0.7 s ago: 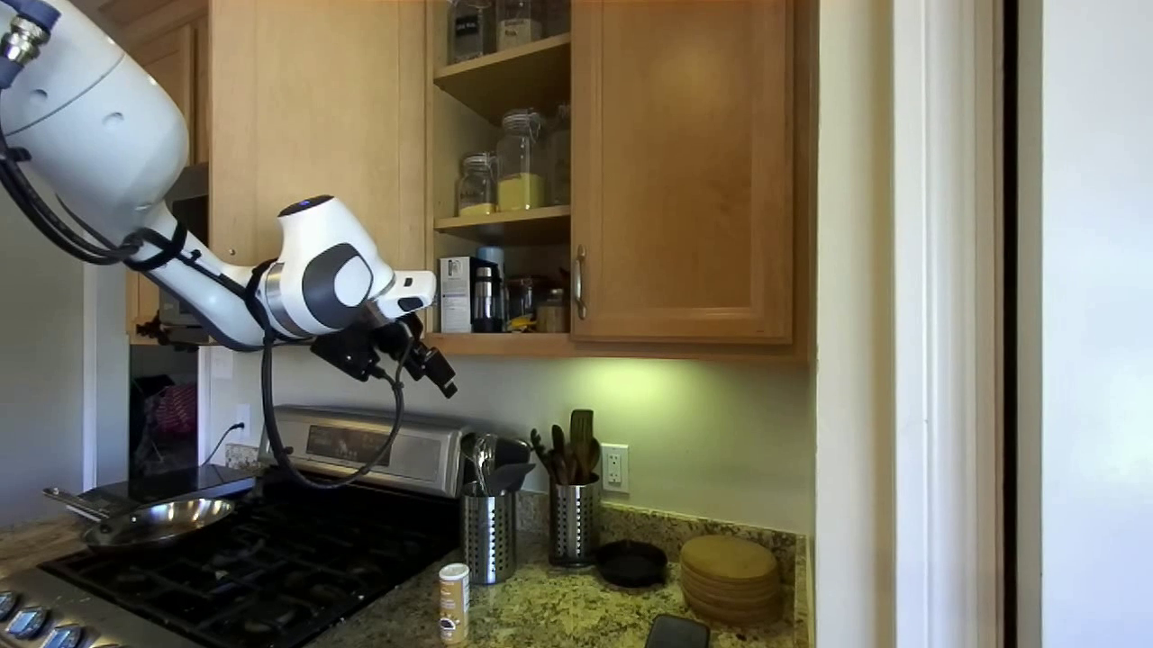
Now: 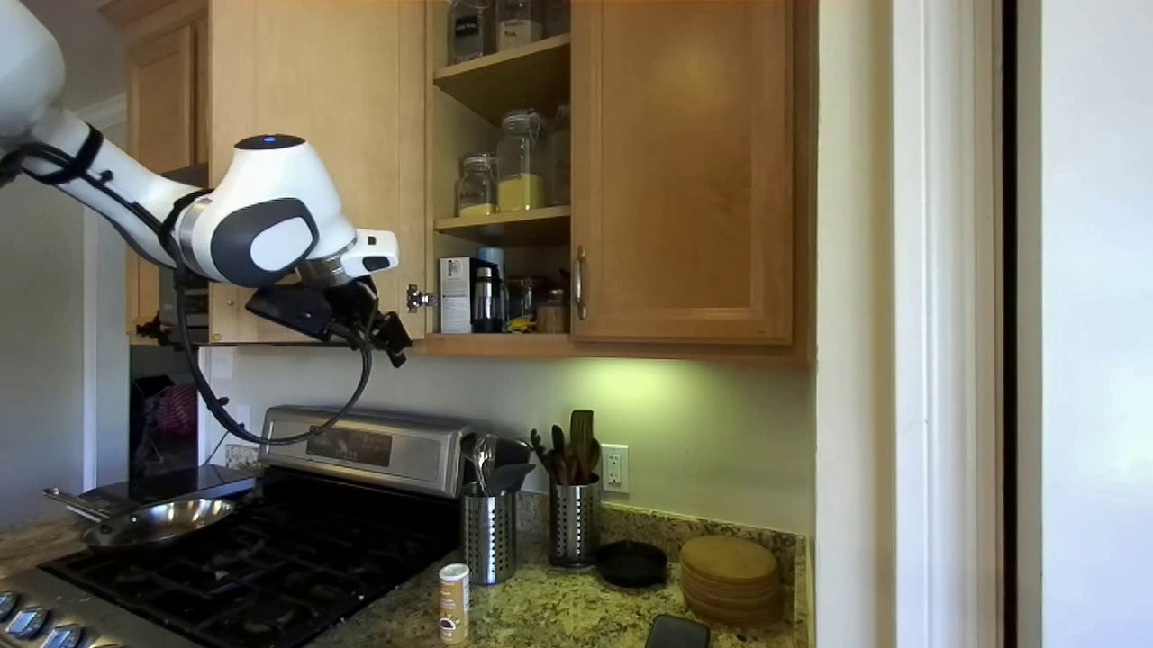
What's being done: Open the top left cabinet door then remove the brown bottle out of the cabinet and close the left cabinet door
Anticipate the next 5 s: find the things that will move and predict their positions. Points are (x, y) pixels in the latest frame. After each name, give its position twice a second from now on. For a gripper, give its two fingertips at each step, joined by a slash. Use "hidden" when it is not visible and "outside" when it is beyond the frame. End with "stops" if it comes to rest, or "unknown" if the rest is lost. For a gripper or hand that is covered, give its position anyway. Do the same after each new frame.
wooden cabinet door: (317, 169) (317, 169) (317, 169) (317, 169) (317, 169) (318, 169) (324, 169) (332, 169) (367, 169) (406, 169) (416, 169)
gripper: (401, 363)/(362, 348) (375, 325)/(326, 312) (313, 294)/(256, 281) (248, 287)/(182, 274) (248, 272)/(184, 263) (271, 277)/(211, 273) (297, 278)/(241, 280) (315, 272)/(260, 281) (376, 262)/(324, 275) (448, 260)/(398, 273) (464, 257)/(412, 274)

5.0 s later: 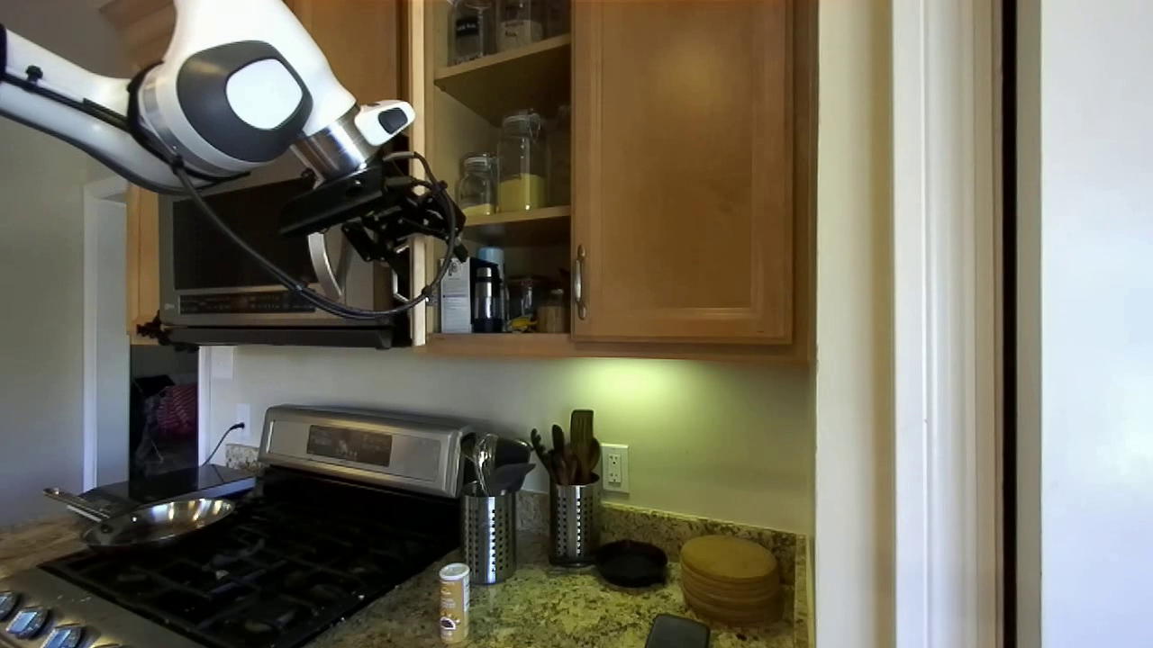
wooden cabinet door: (416, 169) (431, 169) (444, 169) (456, 169) (463, 169) (467, 169) (472, 169) (476, 169) (484, 169) stops
gripper: (464, 257)/(412, 274) (487, 261)/(436, 277) (493, 268)/(442, 285) (530, 256)/(482, 282) (487, 258)/(464, 267) (449, 261)/(448, 262) (468, 274)/(467, 274) (502, 291)/(501, 292) (520, 294)/(520, 294) (532, 305)/(526, 307) (537, 349)/(506, 355)

